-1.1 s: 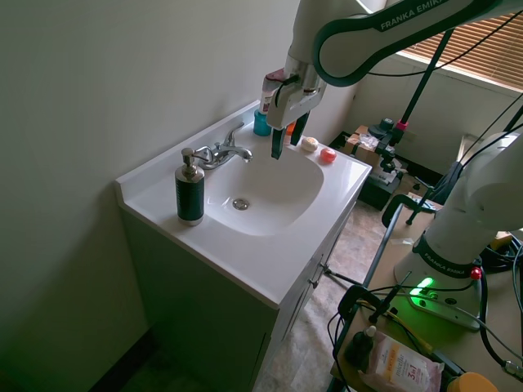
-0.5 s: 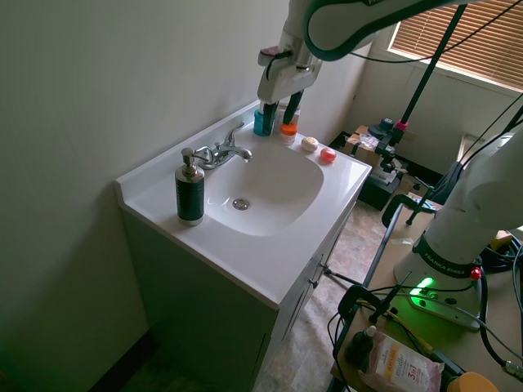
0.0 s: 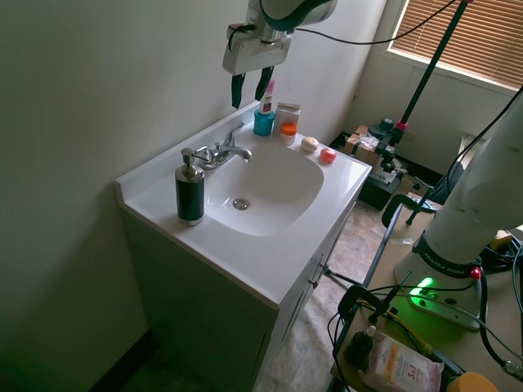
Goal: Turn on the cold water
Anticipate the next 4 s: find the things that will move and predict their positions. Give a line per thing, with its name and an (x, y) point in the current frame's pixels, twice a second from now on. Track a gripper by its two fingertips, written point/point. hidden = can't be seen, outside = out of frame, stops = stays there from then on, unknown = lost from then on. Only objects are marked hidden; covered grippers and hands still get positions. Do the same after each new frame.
robot gripper: (236, 108)/(257, 100) (232, 112)/(247, 107) (234, 117)/(244, 114) (237, 121)/(241, 120) (239, 127)/(241, 126) (241, 135)/(244, 134) (246, 142)/(249, 142) (265, 148)/(268, 148) (274, 148)/(276, 147)

